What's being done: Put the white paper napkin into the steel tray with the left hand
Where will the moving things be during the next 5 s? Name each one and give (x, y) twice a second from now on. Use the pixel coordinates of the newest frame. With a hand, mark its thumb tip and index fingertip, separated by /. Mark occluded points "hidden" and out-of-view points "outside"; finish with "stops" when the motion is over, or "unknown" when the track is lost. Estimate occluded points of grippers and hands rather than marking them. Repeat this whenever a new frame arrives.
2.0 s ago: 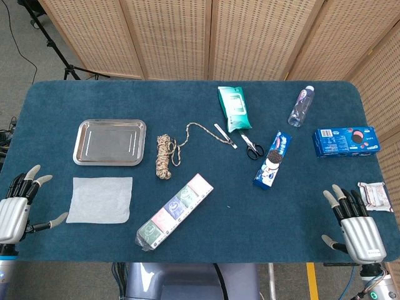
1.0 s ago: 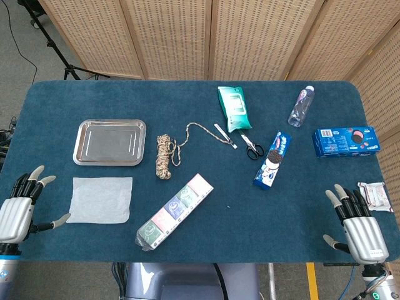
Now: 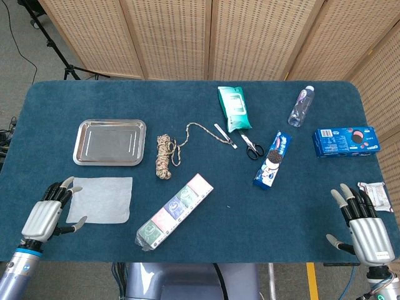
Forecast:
left robot hand: (86, 217)/(81, 188) (97, 220)/(95, 198) (101, 223)/(102, 206) (103, 226)/(105, 212) (102, 226)/(107, 215) (102, 226)/(106, 219) (99, 224)/(103, 216) (100, 224)/(104, 212) stops

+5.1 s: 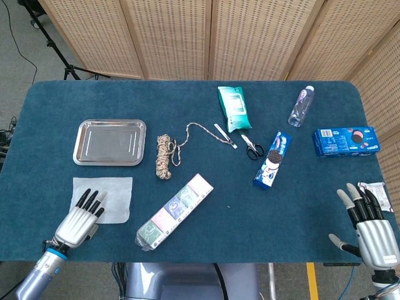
white paper napkin: (101, 200) (101, 199) (101, 198) (99, 193) (90, 184) (81, 164) (82, 150) (82, 154) (94, 150) (103, 149) (104, 144)
left robot hand: (97, 226)/(102, 213) (94, 222)/(99, 212) (90, 217)/(95, 209) (81, 207)/(87, 198) (71, 188)/(75, 178) (65, 167)/(67, 157) (63, 156)/(64, 147) (64, 157)/(63, 148) (77, 156)/(75, 146) (85, 157)/(83, 147) (88, 155)/(84, 145)

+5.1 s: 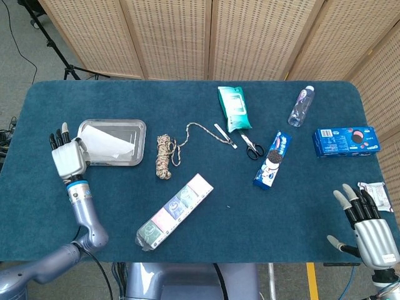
left robot hand: (88, 155)/(84, 144) (92, 157)/(87, 148) (94, 159)/(89, 150) (97, 160)/(92, 150) (102, 161)/(99, 153) (107, 163)/(103, 154) (108, 162)/(104, 152) (107, 161)/(103, 151) (108, 157)/(103, 149) (111, 150)/(104, 146) (112, 152)/(107, 148)

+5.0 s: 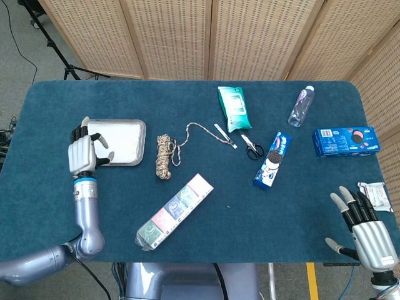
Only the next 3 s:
left robot hand: (112, 152)/(107, 148) (108, 163)/(103, 146) (85, 179)/(78, 157) (71, 193)/(63, 171) (67, 199)/(60, 178) (65, 201)/(58, 179) (64, 202)/(57, 179)

